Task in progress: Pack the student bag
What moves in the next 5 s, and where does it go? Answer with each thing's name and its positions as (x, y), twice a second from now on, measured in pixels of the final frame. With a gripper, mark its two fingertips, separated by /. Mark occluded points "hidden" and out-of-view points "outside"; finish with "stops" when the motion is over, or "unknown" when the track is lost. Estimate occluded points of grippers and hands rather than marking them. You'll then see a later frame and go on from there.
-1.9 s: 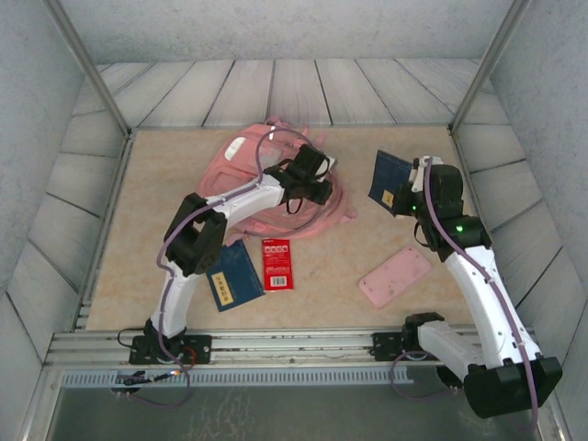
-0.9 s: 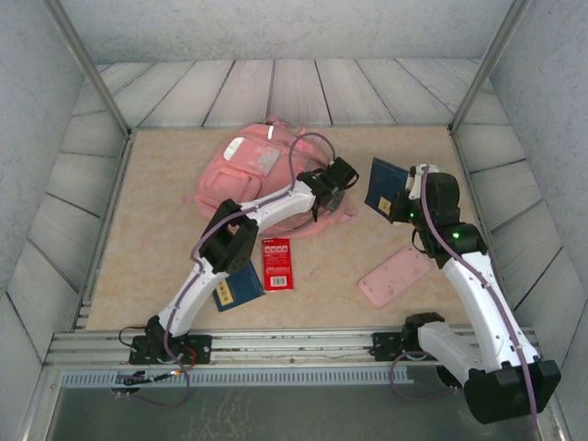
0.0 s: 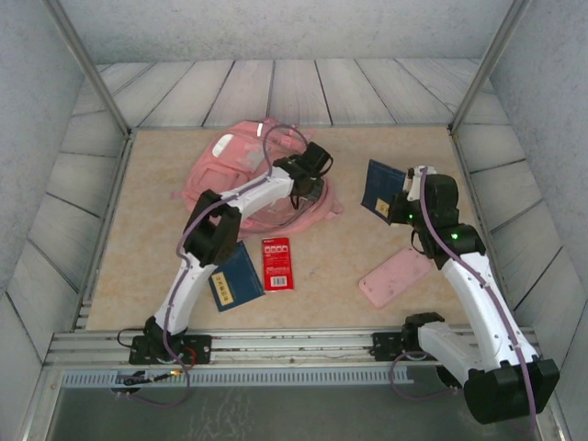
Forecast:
pink backpack: (259, 179) (267, 183) (275, 188) (282, 188) (283, 185) (283, 184) (282, 185) (281, 185) (278, 183) stops
blue book with yellow label: (384, 192) (353, 190) (322, 188) (297, 185) (286, 181) (280, 179) (279, 178) (276, 176) (275, 175) hidden (273, 180)
robot's left gripper: (311, 188)/(311, 188) (292, 158)/(293, 158) (295, 150)/(295, 150) (296, 135)/(297, 135) (294, 129)/(295, 129) (294, 127)/(294, 127) (294, 133)/(295, 132) (292, 132)/(293, 132) (291, 132)/(292, 132) (290, 134)/(291, 133) (289, 140)/(289, 140)
robot's right gripper: (394, 199)/(397, 198) (361, 207)/(362, 206) (337, 197)/(338, 197) (313, 186)/(313, 187) (295, 180)/(296, 180) (287, 181)/(289, 181) (287, 181)/(288, 182) (283, 174)/(284, 175) (278, 166)/(279, 166) (275, 175)/(282, 178) (293, 189)/(308, 191)

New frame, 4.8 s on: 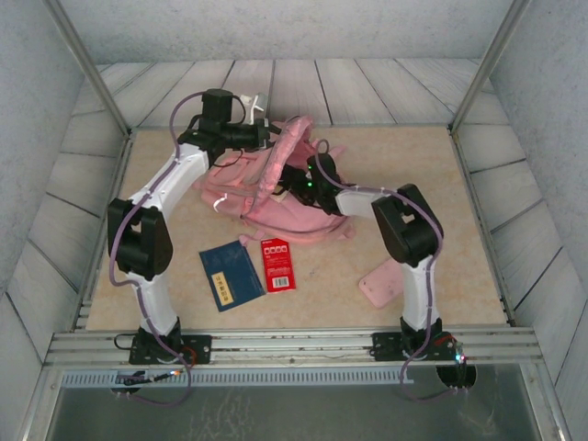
pink backpack: (277, 185) (272, 183) (265, 180) stops
blue book with yellow label: (231, 275) (231, 275) (231, 275) (231, 275) (231, 275) (231, 275) (232, 272) (232, 267) (248, 263) (271, 252) (278, 248)
robot's left gripper: (289, 136)/(289, 136) (294, 158)/(294, 158) (300, 190)/(310, 191) (223, 223)/(241, 218) (204, 270)/(216, 263) (210, 277)/(216, 273) (213, 275)/(217, 272) (216, 273)/(221, 270) (216, 263)/(230, 256) (240, 203)/(258, 213) (258, 212)/(264, 231)
robot's right gripper: (281, 184)/(293, 187) (316, 206)/(333, 202) (312, 229)/(325, 218) (276, 244)/(284, 231) (251, 269)/(258, 259) (244, 270)/(253, 261) (239, 266)/(246, 262) (236, 259)/(239, 257) (252, 256)/(253, 255) (285, 234)/(285, 233) (292, 243)/(291, 241)

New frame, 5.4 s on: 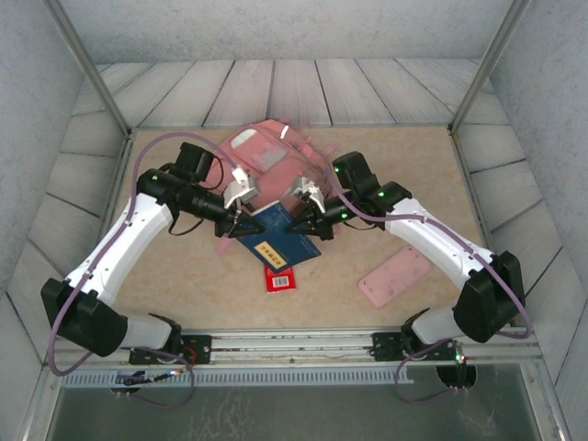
pink backpack: (266, 179) (266, 179) (266, 179) (266, 179) (266, 179) (266, 179) (266, 179) (266, 179) (267, 183) (269, 187) (274, 192)
blue book with yellow label: (277, 237) (277, 227) (283, 202) (294, 180) (320, 176) (349, 175) (379, 174) (385, 179) (361, 192) (332, 204) (310, 197)
robot's left gripper: (262, 220)/(263, 230) (262, 217)/(263, 218) (263, 200)/(264, 201) (270, 173)/(270, 173) (275, 172)/(275, 172) (266, 177)/(273, 178) (303, 194)/(312, 199) (316, 210)/(319, 211) (313, 196)/(313, 196) (289, 158)/(290, 158) (296, 158)/(296, 158)
robot's right gripper: (289, 231)/(288, 228) (289, 226)/(288, 212) (320, 207)/(334, 184) (322, 196)/(330, 177) (324, 187)/(326, 183) (346, 178)/(347, 177) (389, 179)/(391, 179) (393, 189)/(395, 188) (382, 202)/(384, 202) (348, 210)/(349, 209) (331, 198)/(332, 198)

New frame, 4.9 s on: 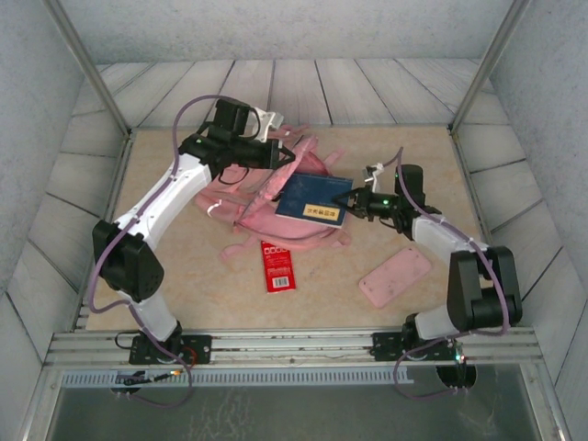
pink backpack: (273, 191) (278, 195) (278, 197) (277, 200) (277, 201) (278, 202) (280, 203) (283, 202) (287, 199) (284, 193) (281, 194)
blue book with yellow label: (314, 199) (295, 189) (288, 192) (281, 194) (277, 196) hidden hidden hidden hidden hidden hidden
robot's left gripper: (295, 157)/(295, 157) (297, 155)/(297, 155) (297, 158)/(297, 158) (297, 162)/(297, 162) (296, 166)/(296, 166) (294, 171)/(295, 171) (297, 178)/(297, 178) (324, 206)/(324, 206) (335, 207)/(335, 207) (324, 201)/(335, 205) (264, 199)/(280, 208)
robot's right gripper: (335, 203)/(335, 202) (309, 192)/(310, 193) (291, 186)/(292, 186) (283, 194)/(284, 194) (283, 200)/(290, 201) (295, 198)/(307, 196) (344, 202)/(361, 199) (351, 215)/(369, 212) (353, 215)/(370, 212) (349, 214)/(366, 209) (341, 218)/(357, 215)

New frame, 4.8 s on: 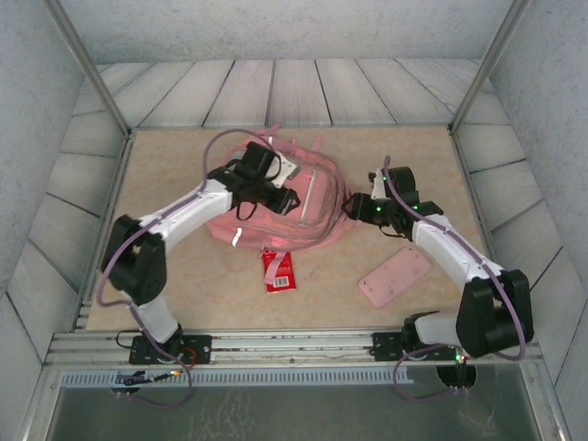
robot's left gripper: (288, 196)/(301, 203) (242, 221)/(260, 230) (234, 225)/(252, 234) (250, 229)/(265, 240) (262, 238)/(272, 250) (270, 238)/(270, 238) (273, 231)/(273, 231) (280, 224)/(280, 224) stops
robot's right gripper: (345, 213)/(361, 209) (334, 221)/(349, 219) (342, 204)/(344, 204) (341, 189)/(354, 186) (337, 227)/(350, 223) (317, 237)/(329, 230) (316, 238)/(328, 230) (315, 235)/(323, 228) (303, 239)/(311, 230) (299, 227)/(305, 220) (300, 222)/(301, 221)

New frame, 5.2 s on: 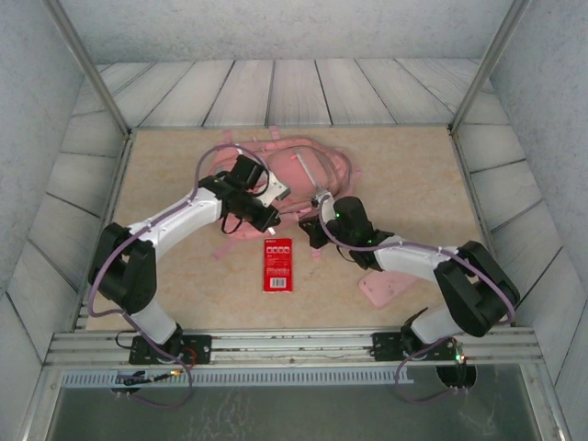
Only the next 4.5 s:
pink backpack: (279, 186) (282, 186) (285, 186) (287, 186) (287, 187) (287, 188) (290, 188) (299, 186) (306, 189) (306, 192)
robot's left gripper: (280, 221)/(280, 221) (245, 219)/(245, 219) (239, 215)/(242, 215) (271, 210)/(283, 219) (318, 215)/(325, 226) (332, 228)/(333, 230) (305, 218)/(305, 219) (261, 203)/(261, 203) (249, 203)/(254, 204) (281, 211)/(288, 219)
robot's right gripper: (304, 225)/(305, 224) (331, 229)/(332, 229) (341, 229)/(342, 228) (340, 231)/(340, 230) (339, 229)/(340, 229) (339, 229)/(340, 229) (356, 221)/(357, 221) (360, 216)/(361, 215) (348, 227)/(349, 226) (344, 225)/(345, 224)

